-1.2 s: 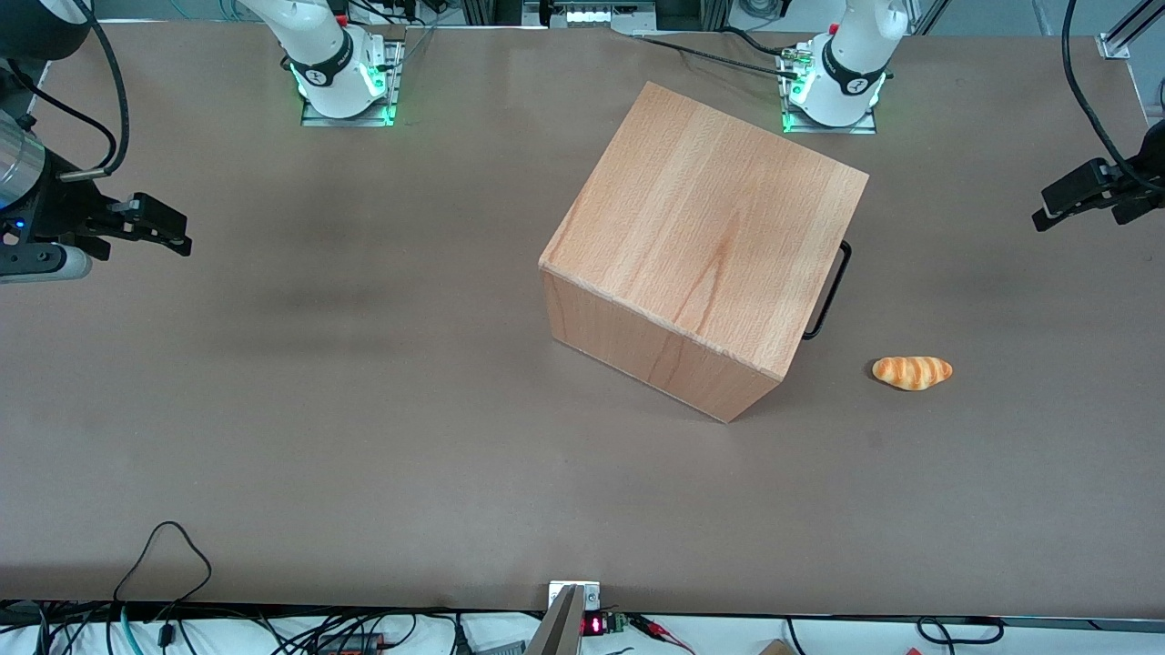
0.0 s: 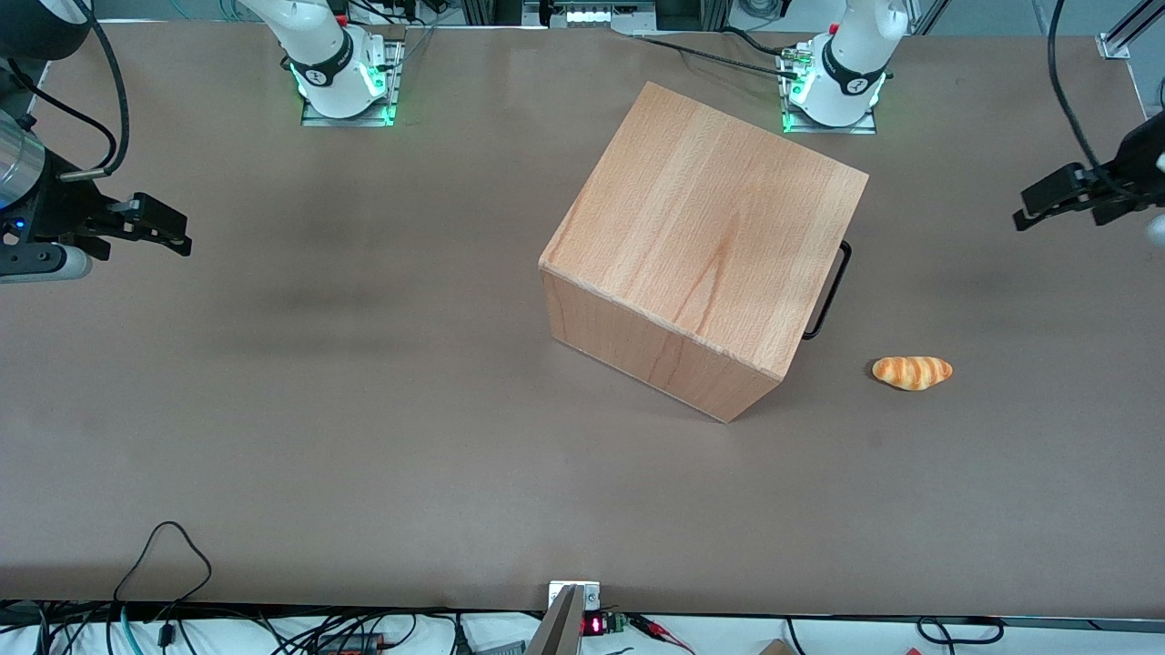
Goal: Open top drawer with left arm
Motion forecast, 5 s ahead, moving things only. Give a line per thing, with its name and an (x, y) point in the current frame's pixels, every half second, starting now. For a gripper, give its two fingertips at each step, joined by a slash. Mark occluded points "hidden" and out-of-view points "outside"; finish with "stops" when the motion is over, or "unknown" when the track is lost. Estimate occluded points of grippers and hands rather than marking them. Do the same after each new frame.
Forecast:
wooden top drawer with black handle: (723, 257) (723, 257) (723, 257) (723, 257) (723, 257) (723, 257) (729, 260) (735, 263) (771, 278) (823, 301) (876, 324)
right gripper: (1016, 226)/(1023, 196) (951, 245)/(958, 219) (895, 271)/(901, 246) (860, 277)/(865, 251) (839, 277)/(844, 252) (826, 286)/(832, 267) (827, 296)/(833, 277) (828, 306)/(833, 288) (865, 320)/(871, 301) (922, 336)/(928, 317) (979, 353)/(985, 333)

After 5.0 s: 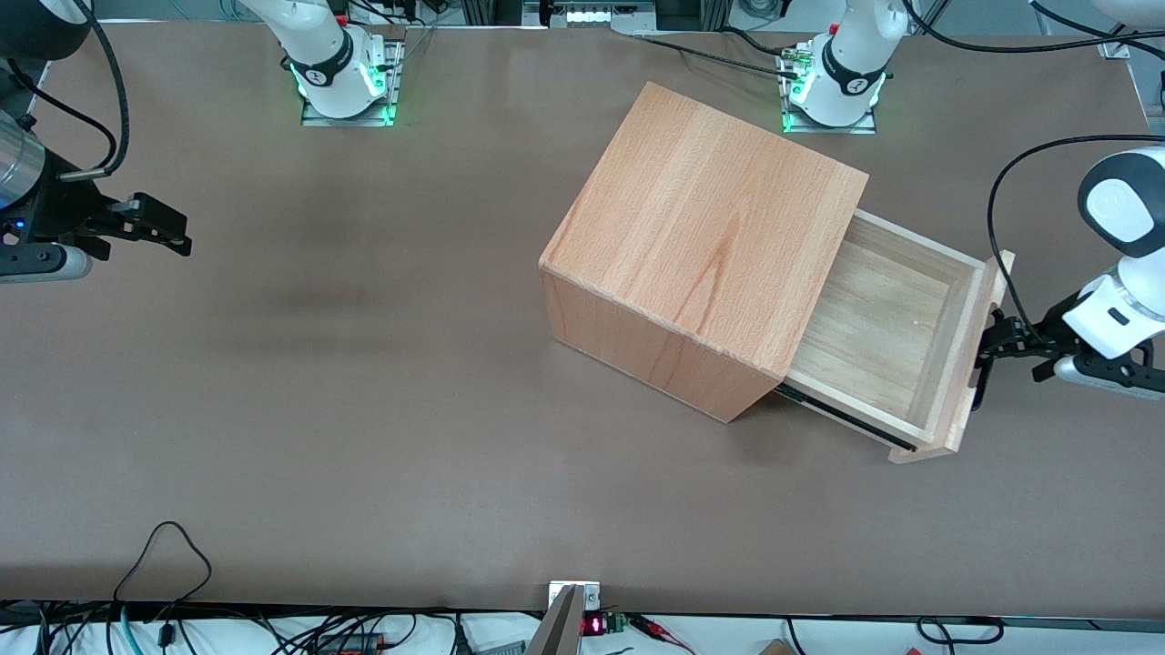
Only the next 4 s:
wooden top drawer with black handle: (876, 324) (895, 333) stops
right gripper: (979, 353)/(985, 333) (1004, 355)/(1010, 333) (1040, 348)/(1049, 320) (1078, 295)/(1088, 264) (1082, 225)/(1094, 194) (1078, 184)/(1092, 152) stops

